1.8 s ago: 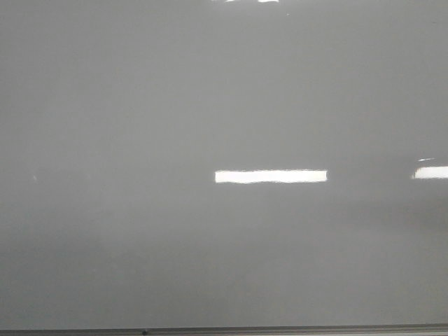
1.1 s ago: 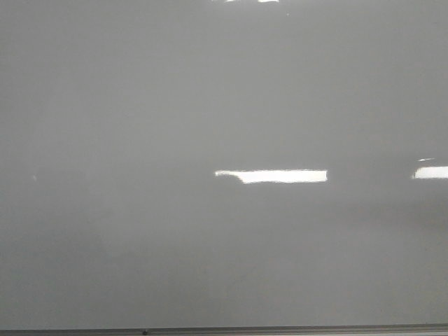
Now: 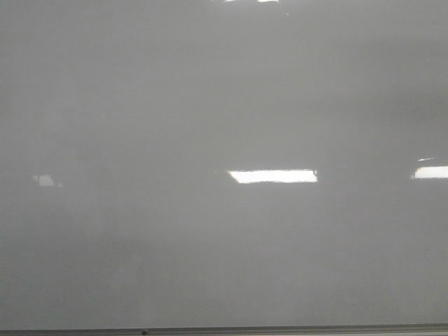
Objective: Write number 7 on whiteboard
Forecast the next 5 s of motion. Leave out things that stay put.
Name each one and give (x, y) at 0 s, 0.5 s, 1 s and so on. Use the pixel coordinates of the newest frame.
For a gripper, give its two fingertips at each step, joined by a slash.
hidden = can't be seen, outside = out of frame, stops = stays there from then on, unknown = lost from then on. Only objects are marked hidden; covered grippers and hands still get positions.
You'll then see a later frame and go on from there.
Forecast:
whiteboard marker with red attachment: hidden hidden hidden hidden hidden hidden hidden hidden (78, 6) (198, 41) (234, 49)
left gripper: outside outside outside outside outside outside outside outside (66, 49)/(46, 48) (156, 101)/(141, 91) (186, 115)/(172, 103)
right gripper: outside outside outside outside outside outside outside outside outside (447, 45)/(438, 28) (324, 68)/(304, 28)

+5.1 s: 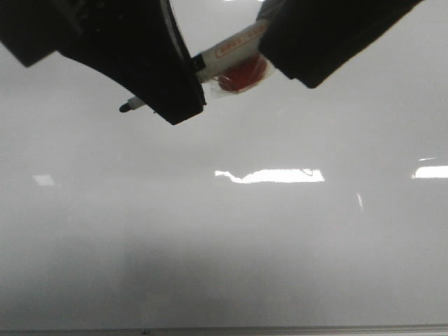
whiteboard marker with red attachment: (236, 49) (248, 45) (297, 27) (326, 15) (303, 37) (311, 44) (330, 44) (349, 37) (345, 32) (346, 32) (266, 26)
left gripper: (188, 116)/(174, 103) (179, 100)/(164, 89) (131, 28)/(115, 22) (60, 7)/(48, 5) (45, 4)/(35, 3) (76, 11)/(63, 10) (114, 21)/(99, 19) (186, 48)/(167, 44) (298, 104)/(277, 99) (295, 98)/(270, 95) (228, 78)/(203, 76)
right gripper: (293, 74)/(270, 28) (294, 59)/(276, 26) (341, 36)/(321, 13) (358, 25)/(344, 8) (324, 46)/(314, 29) (345, 52)/(329, 31) (383, 52)/(360, 25) (422, 46)/(392, 16) (416, 45)/(386, 13) (416, 45)/(387, 13) (447, 11)/(435, 1)

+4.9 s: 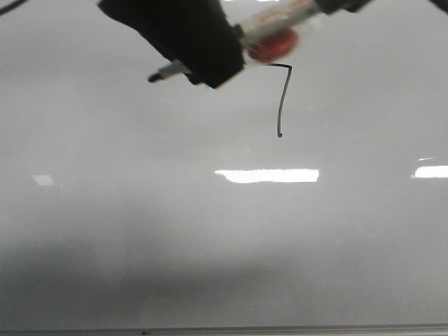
left gripper: (228, 78)/(203, 76) outside outside (5, 62)/(1, 71) outside outside outside outside outside outside outside

